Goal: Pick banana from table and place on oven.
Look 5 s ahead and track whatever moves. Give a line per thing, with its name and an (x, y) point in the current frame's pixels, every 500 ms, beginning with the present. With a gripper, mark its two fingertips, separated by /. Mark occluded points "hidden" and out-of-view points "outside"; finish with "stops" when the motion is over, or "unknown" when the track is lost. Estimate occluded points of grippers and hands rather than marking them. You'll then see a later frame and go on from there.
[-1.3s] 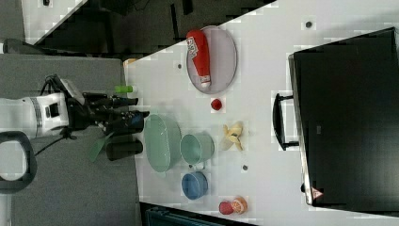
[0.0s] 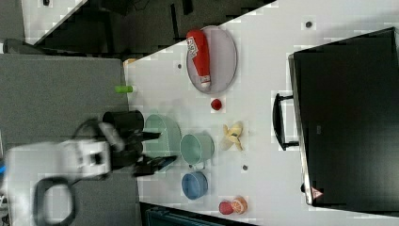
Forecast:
plush peeled banana: (233, 136) (233, 136) (233, 136) (233, 136) (231, 134) (227, 131) (188, 132) (148, 133) (193, 137) (258, 142) (323, 146)
black robot gripper: (160, 135)/(177, 157) (195, 128)/(210, 147) (216, 126)/(230, 144) (223, 129)/(237, 145) (224, 131)/(235, 142) (220, 129)/(227, 135) (179, 131)/(187, 138) (138, 133)/(146, 141) (184, 138)/(193, 147) (251, 145)/(260, 153) (318, 152)/(328, 159)

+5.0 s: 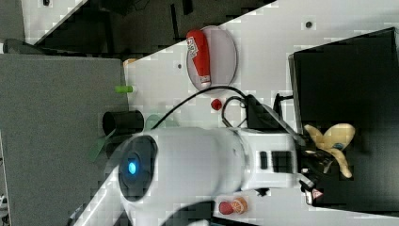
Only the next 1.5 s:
plush peeled banana: (329, 147) (342, 144) (352, 142) (352, 142)
black robot gripper: (323, 152)/(334, 159) (312, 136)/(330, 153) (273, 120)/(297, 143) (182, 110)/(209, 129)

